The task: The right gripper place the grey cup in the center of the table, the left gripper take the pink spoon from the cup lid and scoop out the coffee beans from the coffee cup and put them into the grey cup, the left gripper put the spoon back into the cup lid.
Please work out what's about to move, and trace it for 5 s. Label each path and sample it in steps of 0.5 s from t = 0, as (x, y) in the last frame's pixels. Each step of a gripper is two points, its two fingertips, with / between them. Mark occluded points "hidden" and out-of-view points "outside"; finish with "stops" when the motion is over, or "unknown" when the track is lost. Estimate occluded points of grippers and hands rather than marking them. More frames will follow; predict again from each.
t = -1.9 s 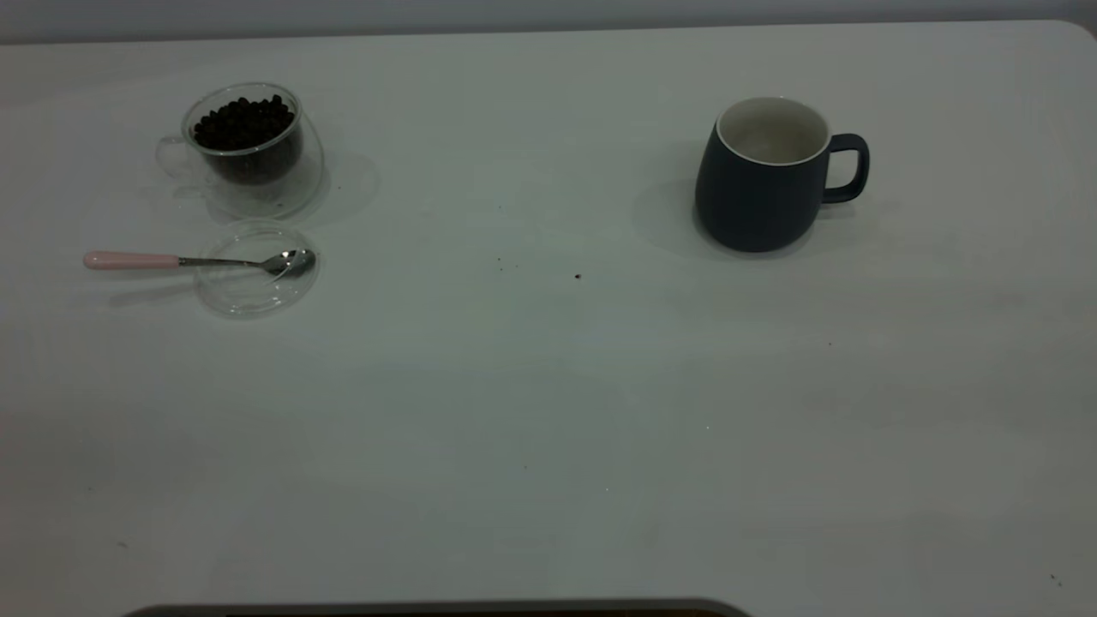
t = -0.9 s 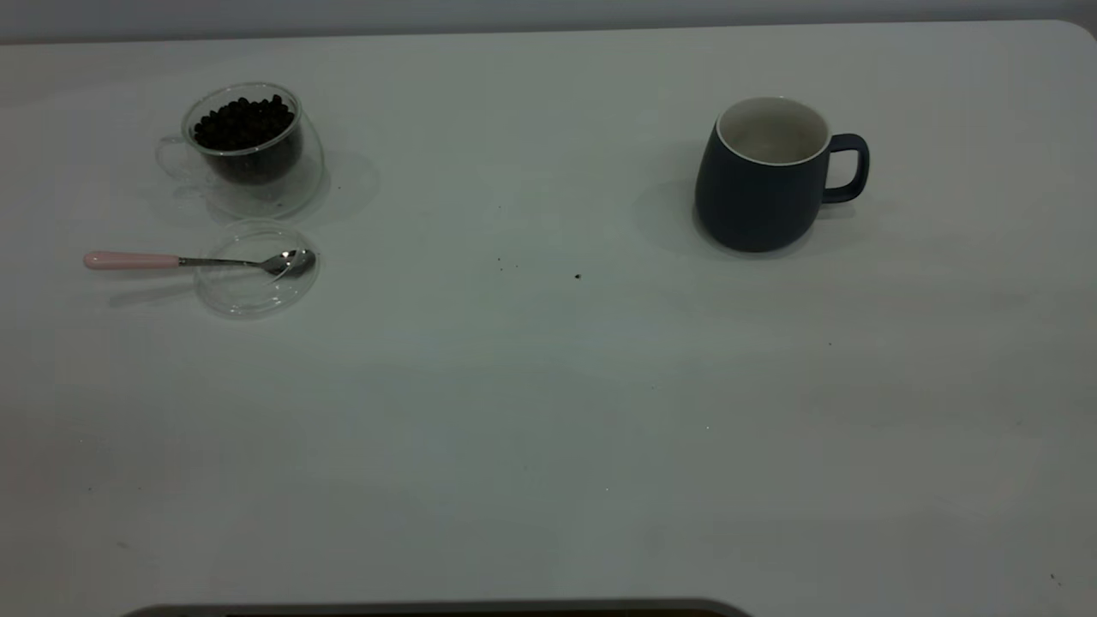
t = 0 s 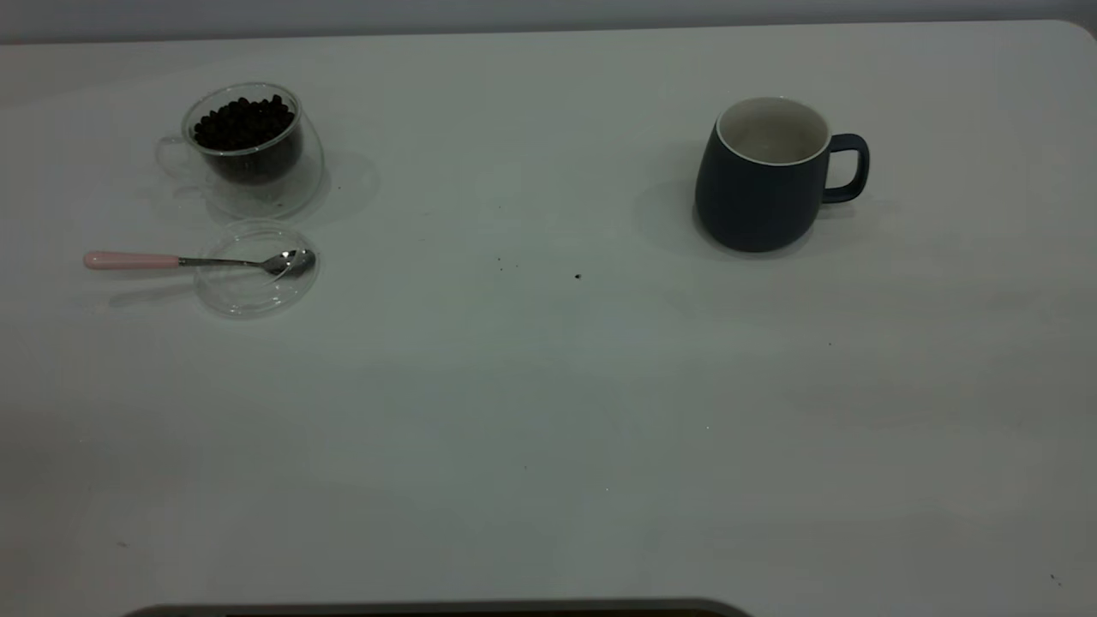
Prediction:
dark grey mug: (771, 173) (771, 173) (771, 173) (771, 173) (763, 172) (692, 172) (582, 180) (543, 183) stops
robot's right gripper: outside outside outside (965, 142)/(976, 87) (876, 156)/(888, 103) (753, 199)/(758, 146) (602, 190)/(608, 139) (687, 157)/(727, 137) outside outside outside

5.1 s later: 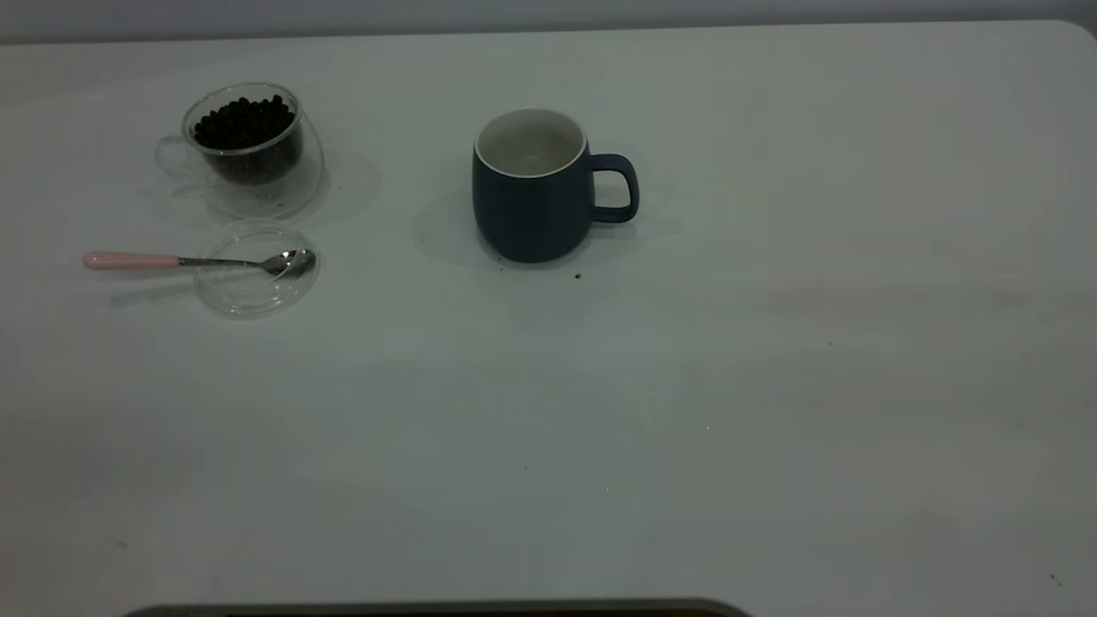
robot's left gripper: outside outside outside outside outside outside outside outside/(20, 227) (95, 260)/(125, 233) (114, 283)/(145, 256) (127, 278)/(152, 250)

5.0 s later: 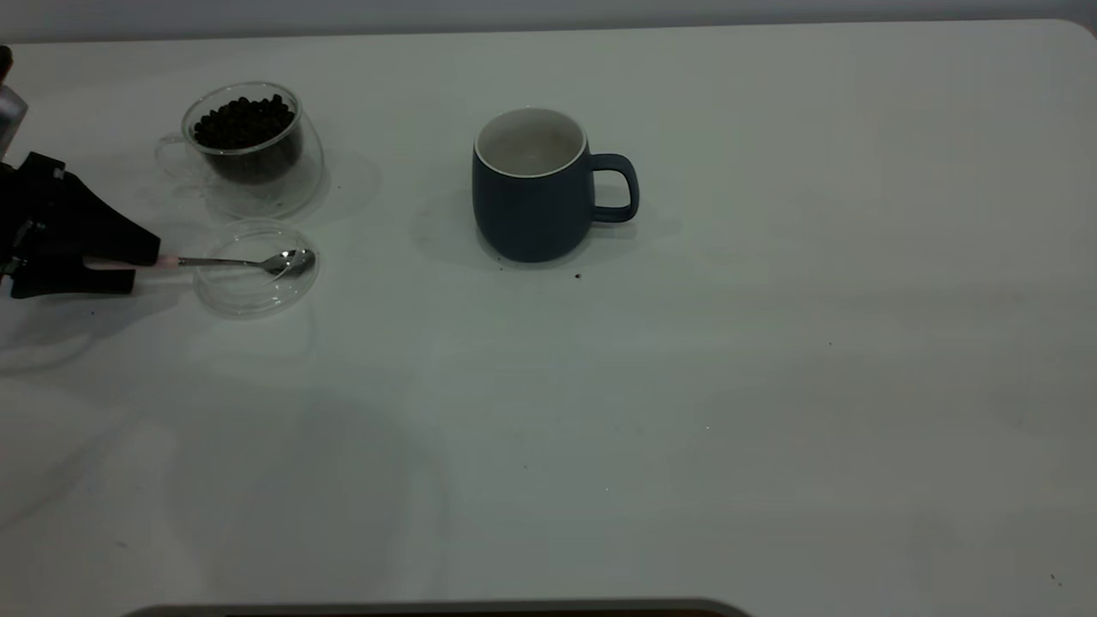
pink-handled spoon: (201, 262) (201, 261) (203, 235) (184, 191) (154, 69) (138, 76) (157, 117) (172, 126) (169, 102) (146, 104) (141, 99)
robot's left gripper: (127, 278)/(152, 250) (131, 274)/(149, 254) (136, 241)/(141, 233) (115, 186)/(120, 178) (76, 65)/(79, 56) (71, 66)/(76, 59) (97, 115)/(102, 107) (112, 122)/(116, 113) (114, 101)/(117, 90) (80, 108)/(81, 96) (76, 104)/(76, 92)

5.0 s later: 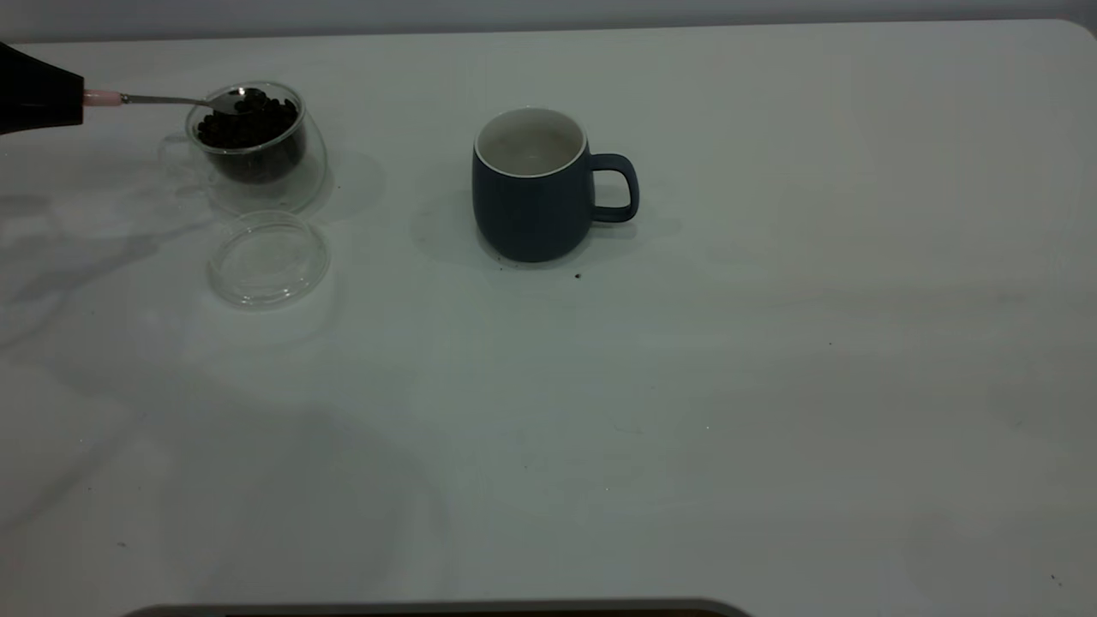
pink-handled spoon: (141, 99) (154, 91) (219, 82) (312, 75) (386, 89) (410, 102) (430, 114) (444, 115) (439, 81) hidden (86, 154)
robot's left gripper: (76, 104)/(76, 92) (87, 97)/(88, 85) (156, 88)/(157, 76) (253, 78)/(254, 66) (329, 87)/(331, 76) (355, 99)/(359, 89) (389, 112)/(394, 105) (396, 113)/(400, 110) (368, 27)/(372, 23) outside outside

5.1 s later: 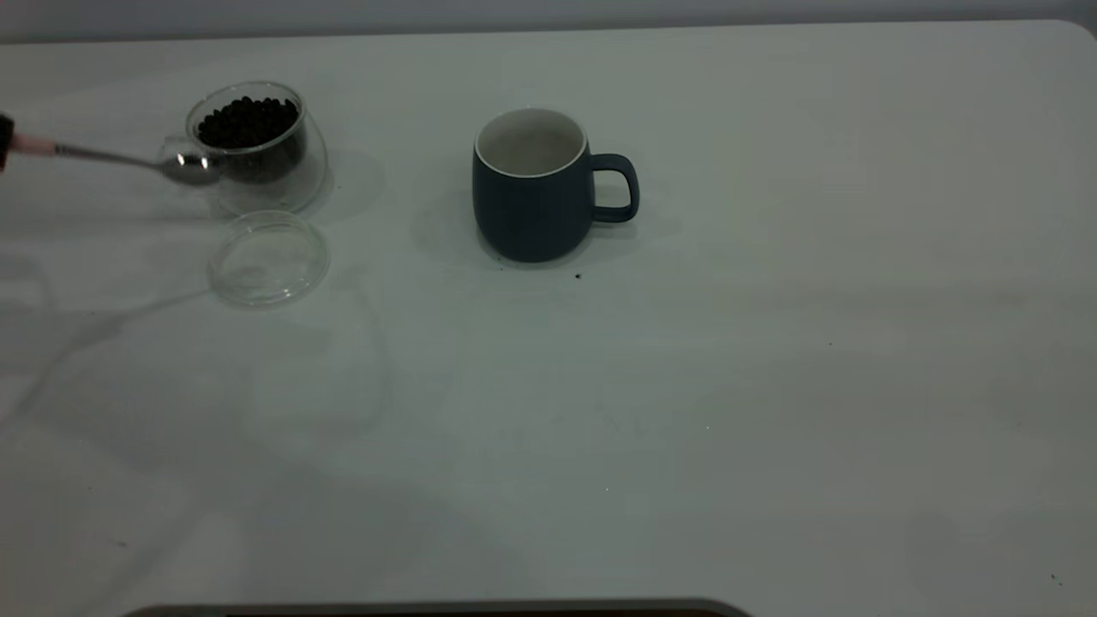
pink-handled spoon: (86, 154) (160, 227) (180, 260) (182, 257) (193, 248) (205, 239) (209, 256) stops
robot's left gripper: outside/(0, 139) (90, 239)/(93, 229) (118, 282)/(121, 273) (117, 273)/(121, 262) (113, 266)/(122, 234) (106, 229)/(112, 196) (44, 187)/(60, 159) outside outside outside outside

